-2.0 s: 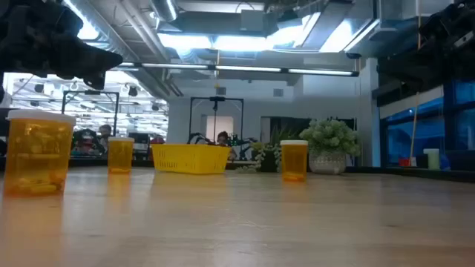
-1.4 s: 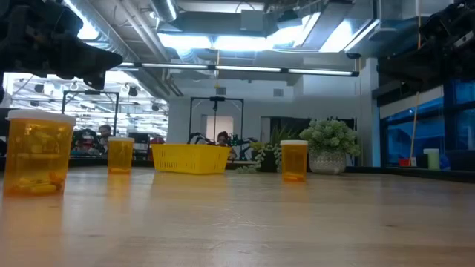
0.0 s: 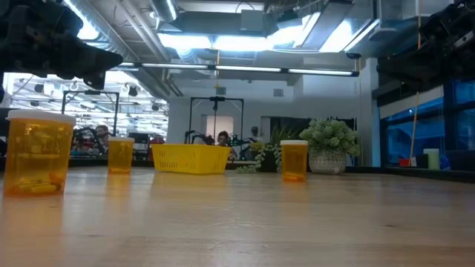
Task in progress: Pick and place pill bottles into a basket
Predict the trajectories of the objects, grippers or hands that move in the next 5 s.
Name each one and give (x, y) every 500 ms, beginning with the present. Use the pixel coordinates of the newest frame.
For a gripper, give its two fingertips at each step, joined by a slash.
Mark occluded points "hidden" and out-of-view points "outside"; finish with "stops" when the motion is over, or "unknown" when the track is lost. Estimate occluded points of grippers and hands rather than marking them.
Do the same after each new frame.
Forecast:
robot's left gripper: (121, 62)/(120, 62) (121, 62)/(120, 62) (121, 62)/(120, 61) (121, 62)/(120, 61) (128, 69)/(128, 69) (130, 70)/(130, 69) (130, 79)/(130, 79) (136, 68)/(136, 68) (129, 55)/(129, 55) (119, 46)/(119, 46) (95, 81)/(95, 80)
robot's right gripper: (378, 68)/(377, 69) (378, 68)/(377, 69) (378, 68)/(377, 69) (378, 68)/(377, 69) (378, 68)/(377, 69) (378, 50)/(377, 51) (374, 52)/(374, 52) (363, 49)/(363, 50) (362, 51)/(362, 52) (362, 54)/(362, 54) (363, 63)/(363, 64)

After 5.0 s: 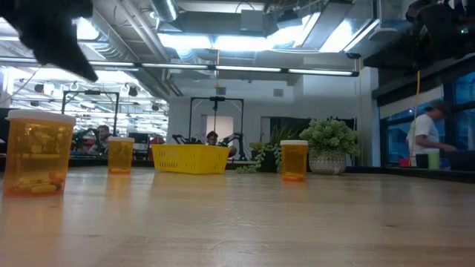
amber pill bottle with white cap: (120, 155) (120, 155) (120, 155) (120, 155) (120, 155) (121, 155) (121, 155) (122, 156) (121, 156) (121, 156) (127, 142)
robot's left gripper: (95, 81)/(95, 80) (88, 94)/(90, 92) (86, 97)/(88, 91) (100, 109)/(106, 107) (100, 134)/(107, 136) (102, 143)/(115, 147) (109, 152)/(124, 156) (115, 151)/(133, 155) (121, 151)/(137, 155) (124, 151)/(136, 154) (132, 140)/(143, 142)

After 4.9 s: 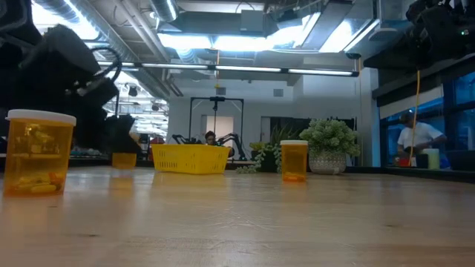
amber pill bottle with white cap: (125, 151) (135, 106) (145, 67) (162, 59) (183, 62) (190, 72) (189, 93) (190, 116) (190, 131) (192, 139) (190, 137)
robot's left gripper: (129, 147)/(141, 149) (146, 107)/(151, 104) (155, 60)/(157, 53) (168, 61)/(172, 53) (192, 66)/(198, 61) (192, 72)/(197, 68) (196, 97)/(201, 95) (195, 121)/(200, 120) (192, 132)/(197, 131) (197, 138)/(203, 138) (193, 133)/(199, 132)

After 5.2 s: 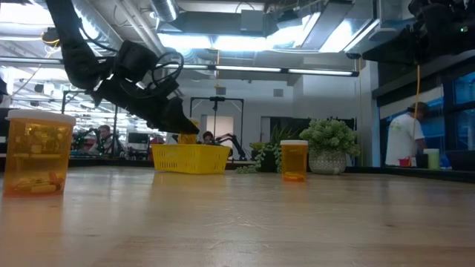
amber pill bottle with white cap: (189, 135) (188, 141) (188, 147) (187, 153) (184, 156) stops
robot's left gripper: (193, 133)/(199, 132) (191, 139)/(197, 139) (194, 150)/(200, 151) (192, 148)/(199, 149) (189, 149)/(198, 150) (189, 148)/(198, 151) (192, 136)/(200, 137) (194, 105)/(200, 105) (178, 83)/(176, 78) (158, 83)/(157, 83) (149, 68)/(149, 68)
robot's right gripper: (362, 57)/(362, 57) (362, 54)/(362, 55) (362, 54)/(362, 54) (362, 54)/(362, 54) (362, 54)/(362, 54) (362, 54)/(362, 54) (362, 54)/(362, 54) (362, 54)/(362, 54) (362, 54)/(362, 54) (362, 49)/(362, 50) (349, 73)/(348, 73)

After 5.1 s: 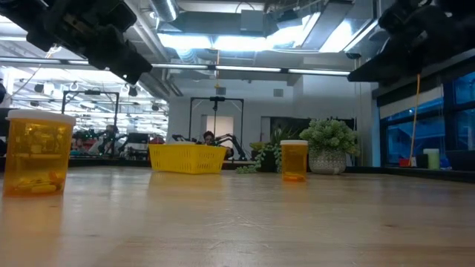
robot's right gripper: (348, 77)/(347, 78) (353, 89)/(353, 90) (354, 138)/(354, 139) (329, 148)/(332, 147) (321, 151)/(329, 153) (317, 153)/(325, 152) (296, 174)/(307, 170) (284, 181)/(297, 178) (277, 175)/(290, 171) (275, 176)/(286, 173) (277, 175)/(285, 173)

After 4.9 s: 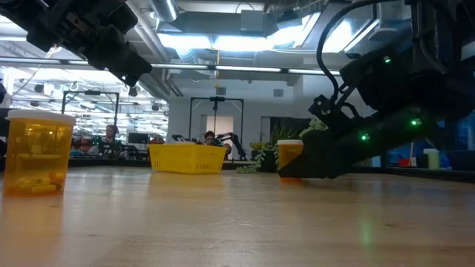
amber pill bottle with white cap: (290, 161) (285, 123) (279, 91) (250, 69) (243, 56) (232, 40) stops
robot's left gripper: (149, 69)/(149, 69) (149, 69)/(149, 69) (162, 50)/(157, 45) (172, 60)/(161, 46) (182, 53)/(173, 34) (203, 48)/(196, 29) (236, 43)/(234, 24) (241, 43)/(239, 23) (241, 40)/(239, 27) stops
robot's right gripper: (277, 175)/(285, 173) (268, 146)/(274, 147) (263, 104)/(268, 107) (236, 80)/(242, 84) (229, 65)/(234, 73) (219, 48)/(224, 56) stops

